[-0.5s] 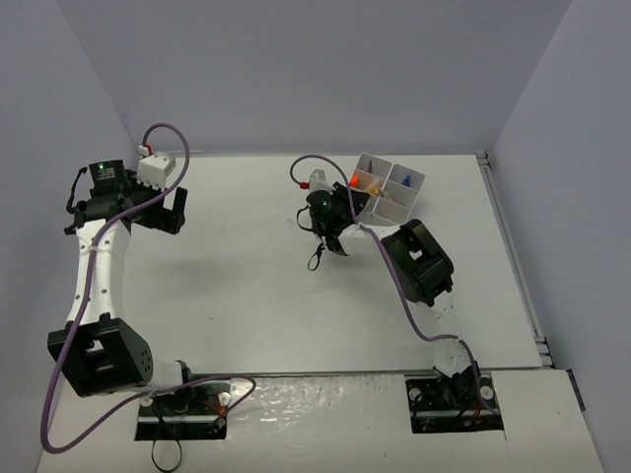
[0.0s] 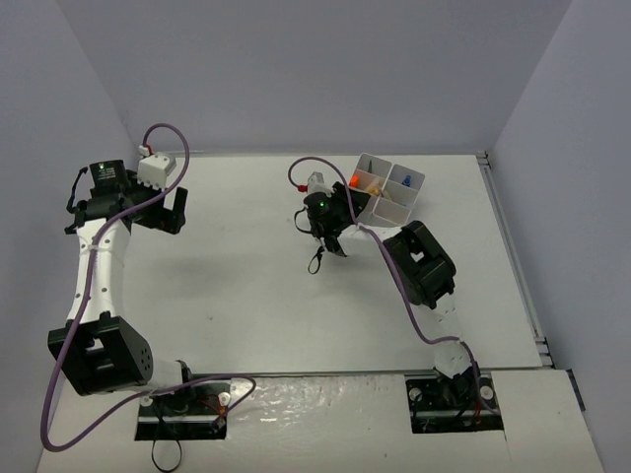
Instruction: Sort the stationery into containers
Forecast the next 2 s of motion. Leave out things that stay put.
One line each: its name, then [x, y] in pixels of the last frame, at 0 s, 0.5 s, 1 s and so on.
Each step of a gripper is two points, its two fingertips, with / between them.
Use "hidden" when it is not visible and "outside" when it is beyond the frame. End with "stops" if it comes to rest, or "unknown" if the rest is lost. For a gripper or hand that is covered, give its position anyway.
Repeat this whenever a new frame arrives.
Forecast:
robot's left gripper: [147, 209]/[183, 220] [147, 209]/[183, 221] [147, 211]/[183, 222] [149, 217]/[185, 227] [148, 226]/[184, 235]
robot's right gripper: [360, 202]/[367, 195] [355, 201]/[366, 190] [392, 149]/[433, 144] [452, 185]/[486, 202] [452, 190]/[485, 207]

